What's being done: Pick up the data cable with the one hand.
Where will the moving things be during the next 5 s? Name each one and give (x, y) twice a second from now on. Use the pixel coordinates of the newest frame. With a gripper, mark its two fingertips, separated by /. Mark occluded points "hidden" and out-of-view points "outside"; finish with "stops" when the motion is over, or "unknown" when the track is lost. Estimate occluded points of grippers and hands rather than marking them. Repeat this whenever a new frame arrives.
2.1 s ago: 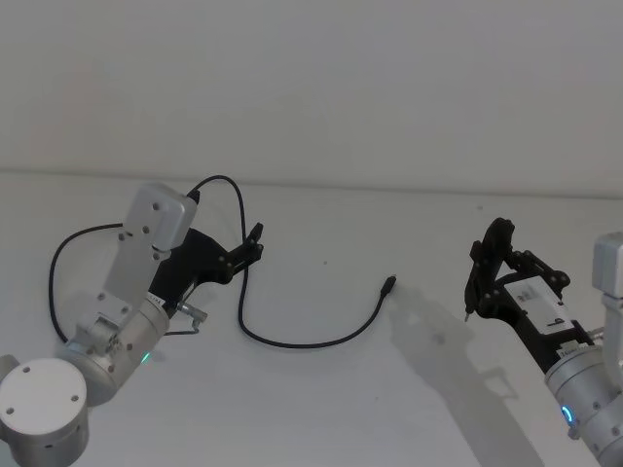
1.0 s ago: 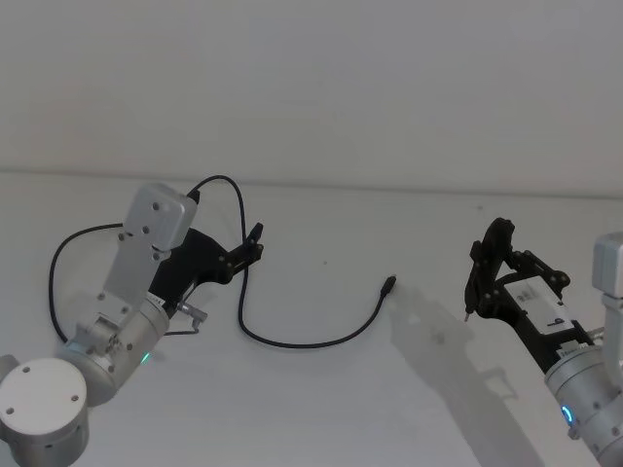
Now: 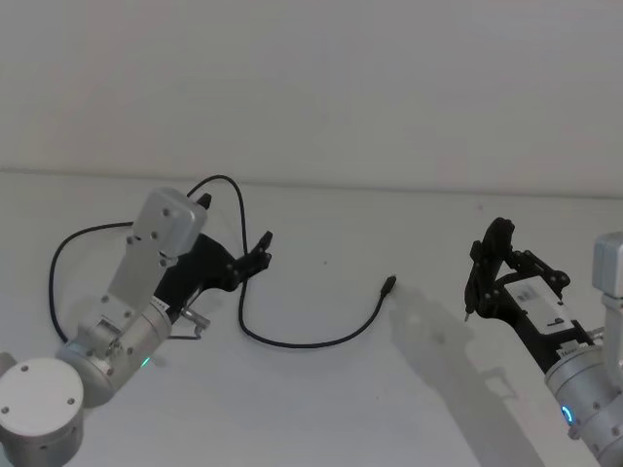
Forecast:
black data cable: (222, 276) (222, 276) (222, 276) (222, 276) (222, 276) (222, 276) (222, 276) (219, 274) (215, 271) (207, 268) (210, 270)
robot's left gripper: (207, 199)/(265, 236) (237, 218)/(286, 268) (267, 257)/(301, 320) (284, 288)/(312, 352) (293, 290)/(324, 349) (304, 296)/(335, 353) (311, 298)/(340, 353) (314, 297)/(342, 348) (322, 308)/(337, 335) (326, 319)/(328, 323) (329, 319)/(331, 323)

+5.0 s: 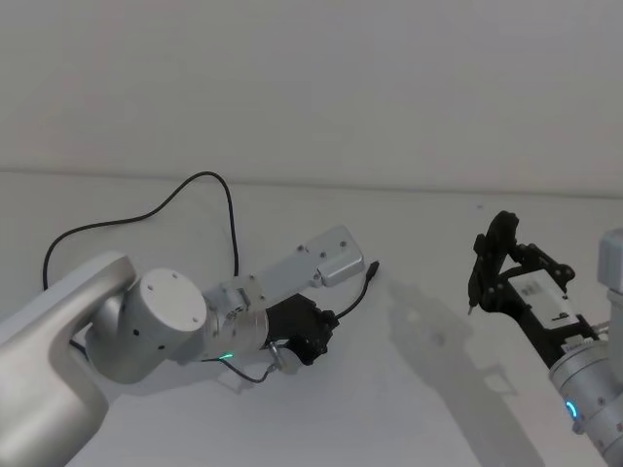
black data cable: (210, 270) (226, 272) (242, 274) (251, 272) (255, 269) stops
black electric screwdriver: (493, 258) (501, 235) (510, 212) (505, 212) (505, 207) (517, 188) (521, 187) (520, 187) (518, 185) stops
robot's left gripper: (329, 319)/(331, 323) (340, 322)/(342, 327) (344, 328)/(345, 334) (346, 316)/(346, 322) (349, 310)/(349, 315) stops
robot's right gripper: (481, 236)/(500, 232) (502, 191)/(522, 186) (515, 167)/(535, 163) (500, 189)/(518, 186) (496, 182)/(515, 178) (511, 159)/(531, 154) (515, 161)/(534, 156) (514, 161)/(533, 156) (513, 159)/(532, 154) (509, 157)/(528, 152) (505, 160)/(524, 155)

